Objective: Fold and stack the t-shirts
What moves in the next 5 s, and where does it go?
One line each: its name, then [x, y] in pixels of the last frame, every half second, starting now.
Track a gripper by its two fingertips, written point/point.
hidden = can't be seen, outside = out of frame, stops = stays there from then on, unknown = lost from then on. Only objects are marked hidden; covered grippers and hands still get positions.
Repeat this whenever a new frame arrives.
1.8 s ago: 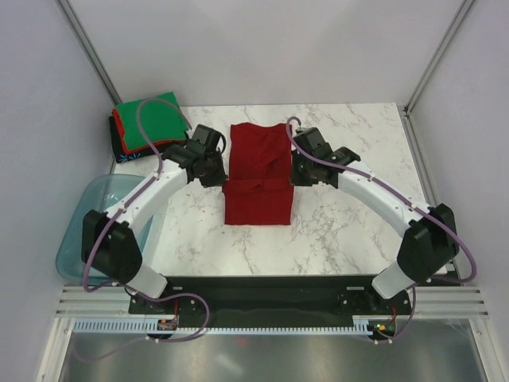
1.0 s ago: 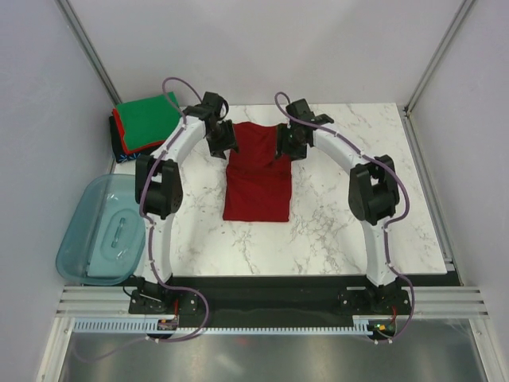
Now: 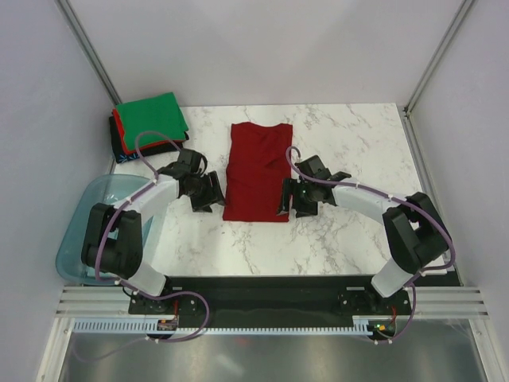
dark red t-shirt: [258, 173] [258, 173] [259, 174] [262, 181] [262, 206] [262, 205] [262, 201] [262, 190] [263, 181] stops
robot's left gripper: [212, 209]/[226, 204] [217, 214]/[229, 208] [224, 217]/[228, 215] [229, 220]/[229, 220] [226, 235]/[226, 235] [225, 219]/[225, 219] [222, 194]/[222, 194] [223, 168]/[223, 168] [224, 152]/[231, 147] [233, 156]/[242, 153] [246, 201]/[251, 200]
robot's right gripper: [278, 213]/[296, 215] [283, 219]/[287, 220] [282, 219]/[282, 219] [289, 226]/[289, 226] [299, 243]/[299, 243] [303, 223]/[303, 223] [299, 193]/[299, 193] [292, 166]/[292, 166] [281, 147]/[300, 150] [269, 158]/[286, 164] [273, 196]/[286, 203]

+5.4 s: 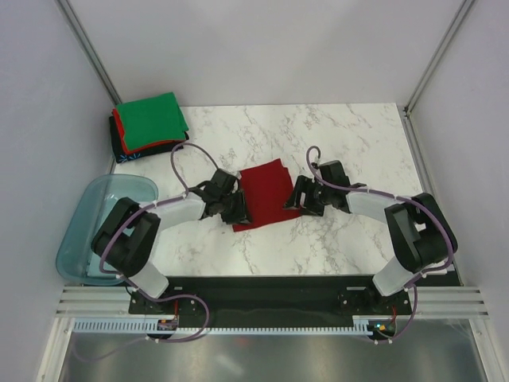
dark red t-shirt: [266, 196] [265, 200] [265, 200] [264, 199] [248, 183] [208, 150] [185, 126] [170, 112] [161, 109] [153, 110] [147, 116]
robot's left gripper: [245, 222]/[251, 221] [220, 207]/[231, 205] [208, 206]/[223, 197] [222, 194]/[232, 186] [230, 193]/[230, 193] [198, 125]/[198, 125] [176, 101]/[176, 101] [157, 83]/[157, 83] [146, 78]/[146, 78] [137, 83]/[137, 83] [115, 89]/[115, 89]
robot's right gripper: [285, 208]/[301, 213] [295, 211]/[314, 216] [300, 204]/[321, 208] [302, 215]/[323, 219] [302, 216]/[323, 220] [304, 215]/[325, 219] [304, 218]/[325, 220] [304, 221]/[325, 223] [303, 224]/[325, 226] [305, 231]/[327, 233] [302, 236]/[323, 238]

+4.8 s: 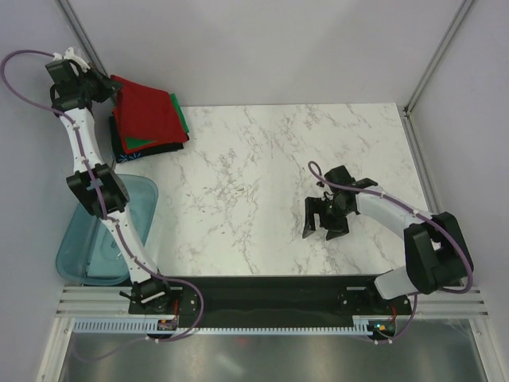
dark red t-shirt: [148, 114] [145, 120] [143, 122] stops
robot's left gripper: [120, 85]/[120, 85] [107, 98]/[121, 85] [90, 115]/[107, 97] [89, 111]/[109, 93] [134, 100]/[162, 89] [158, 187]/[184, 181] [164, 198]/[189, 195] [166, 186]/[191, 185] [166, 181]/[190, 180] stops
robot's right gripper: [304, 236]/[325, 238] [293, 234]/[315, 235] [293, 232]/[314, 233] [295, 235]/[317, 236] [293, 234]/[315, 234] [288, 240]/[309, 241] [286, 231]/[305, 232] [296, 220]/[316, 220] [310, 191]/[337, 189] [345, 191]/[372, 193] [353, 180]/[379, 184]

